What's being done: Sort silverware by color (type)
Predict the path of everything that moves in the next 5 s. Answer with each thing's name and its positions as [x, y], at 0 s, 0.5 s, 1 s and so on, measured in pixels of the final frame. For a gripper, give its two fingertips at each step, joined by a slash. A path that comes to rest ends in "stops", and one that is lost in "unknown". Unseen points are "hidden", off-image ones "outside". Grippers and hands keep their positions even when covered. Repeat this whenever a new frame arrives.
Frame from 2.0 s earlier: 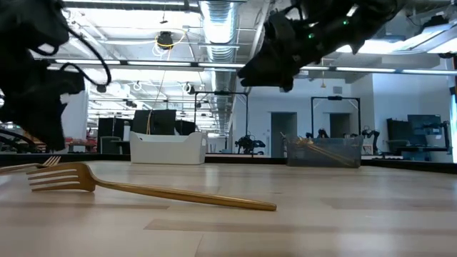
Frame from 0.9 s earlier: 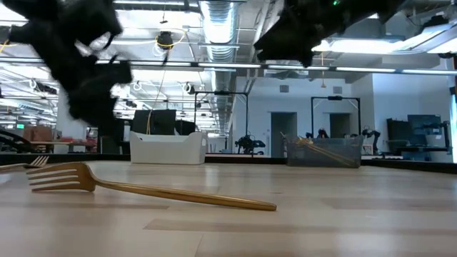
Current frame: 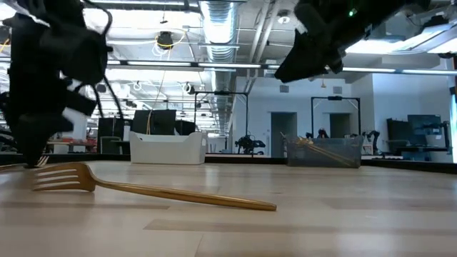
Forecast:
gold fork: [6, 168] [3, 168] [1, 168] [1, 168] [1, 167] [1, 167] [1, 167] [1, 166] [2, 167] [8, 168] [29, 167]
robot's left gripper: [32, 158]/[34, 161] [22, 169]/[23, 172] [80, 141]/[80, 141] [26, 152]/[31, 157] outside/[2, 165] outside [55, 170]/[55, 171] [30, 141]/[30, 141] outside [21, 167]/[21, 167] [117, 141]/[117, 141]
robot's right gripper: [276, 74]/[283, 79] [280, 63]/[286, 69] [280, 62]/[287, 67] [296, 88]/[304, 87] [300, 99]/[308, 96] [304, 102]/[312, 99] [309, 105]/[316, 101] [308, 105]/[316, 101] [315, 114]/[323, 110] [314, 112]/[322, 109] [307, 111]/[315, 109]

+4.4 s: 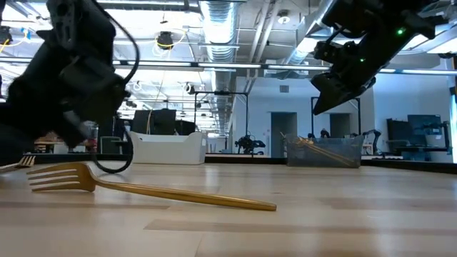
gold fork: [4, 168] [25, 167] [46, 166] [68, 166] [138, 151] [231, 99] [282, 61] [290, 53] [298, 44] [303, 37] [300, 39]
robot's left gripper: outside [118, 147]/[118, 147] [67, 159]/[61, 162] [57, 169]/[55, 169] [133, 150]/[133, 150] [228, 114]/[228, 114] [282, 62]/[282, 62] [302, 35]/[302, 35] [304, 30]/[304, 30] [304, 34]/[304, 34] [303, 35]/[303, 35]
robot's right gripper: [314, 113]/[322, 109] [308, 110]/[316, 108] [306, 109]/[314, 108] [306, 109]/[314, 108] [308, 112]/[315, 110] [324, 119]/[331, 116] [298, 91]/[306, 91] [313, 17]/[319, 25] [300, 17]/[304, 25] [302, 8]/[305, 16] [293, 18]/[297, 25]

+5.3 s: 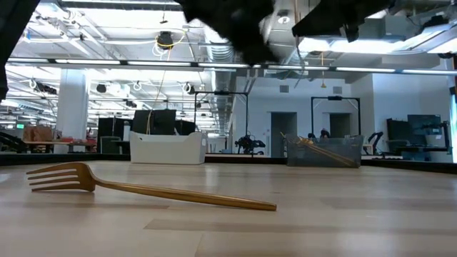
gold fork: [298, 39] [306, 69] [318, 94] [329, 113] [327, 137] [325, 151] stops
gold fork: [146, 189] [146, 189] [146, 189] [146, 189] [146, 189] [152, 188] [168, 185] [180, 183] [183, 182] [192, 181] [196, 181]
robot's left gripper: [285, 60]/[285, 59] [223, 125]/[220, 122] [173, 99]/[171, 96] [164, 103]/[160, 99] [148, 120]/[139, 117] [81, 161]/[57, 159] [115, 161]/[98, 164] [123, 156]/[108, 160] [124, 164]/[110, 169] [144, 148]/[132, 154] [135, 169]/[124, 175]
robot's right gripper: [292, 30]/[293, 30] [308, 54]/[308, 54] [316, 91]/[316, 91] [327, 109]/[331, 107] [310, 111]/[319, 114] [308, 92]/[316, 97] [308, 90]/[316, 95] stops

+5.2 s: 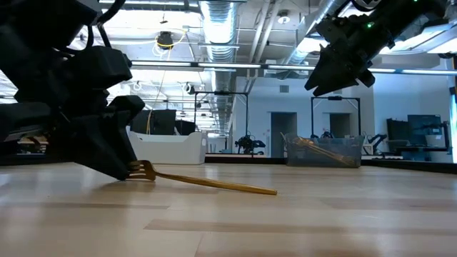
gold fork: [198, 181] [204, 163] [245, 105] [264, 93] [287, 87] [316, 109] [323, 149] stops
robot's left gripper: [136, 173]/[127, 178] [152, 156]/[152, 156] [190, 90]/[190, 90] [208, 82]/[208, 82] [208, 91]/[209, 92] [202, 99]/[202, 101] [201, 110]/[201, 112] [211, 112]/[211, 112] [168, 50]/[168, 48] [132, 43]/[130, 40] [124, 48]/[122, 46]
robot's right gripper: [306, 88]/[315, 94] [285, 86]/[294, 94] [235, 70]/[240, 87] [227, 100]/[231, 108] [265, 96]/[265, 96] [299, 115]/[299, 114] [308, 131]/[311, 130] [263, 82]/[264, 88] [275, 23]/[275, 23] outside/[311, 0] [296, 14]/[296, 15]

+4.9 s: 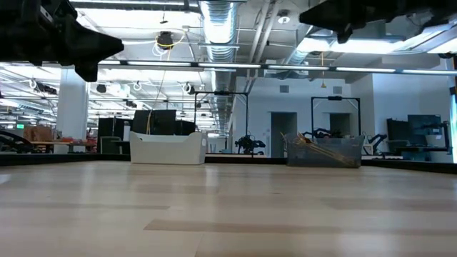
robot's left gripper: [123, 48]/[122, 46] [122, 46]/[121, 43] [123, 53]/[121, 51] [121, 44]/[120, 41] [115, 51]/[114, 49] [119, 53]/[117, 51] [116, 40]/[114, 37] [116, 41]/[114, 38] [109, 38]/[108, 35] [109, 59]/[108, 57] [109, 59]/[108, 57]
robot's right gripper: [304, 17]/[304, 17] [284, 15]/[284, 15] [311, 28]/[311, 28] [328, 38]/[328, 38] [338, 58]/[337, 59] [348, 48]/[347, 49] [350, 51]/[349, 52] [347, 46]/[346, 48] [347, 49]/[346, 50] [360, 56]/[359, 57] [355, 69]/[355, 69]

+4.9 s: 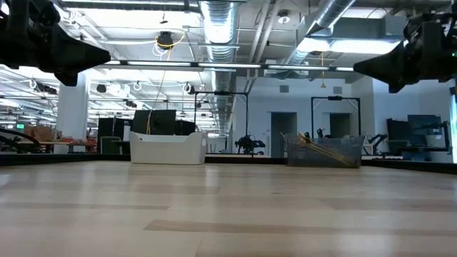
robot's left gripper: [109, 59]/[108, 57] [110, 64]/[109, 62] [114, 76]/[114, 74] [103, 55]/[102, 53] [98, 55]/[96, 53] [98, 54]/[96, 54] [97, 53]/[95, 52] [34, 9]/[24, 6] stops
robot's right gripper: [356, 66]/[355, 67] [359, 67]/[358, 68] [362, 65]/[361, 66] [362, 67]/[361, 68] [365, 68]/[364, 69] [364, 73]/[363, 74] stops

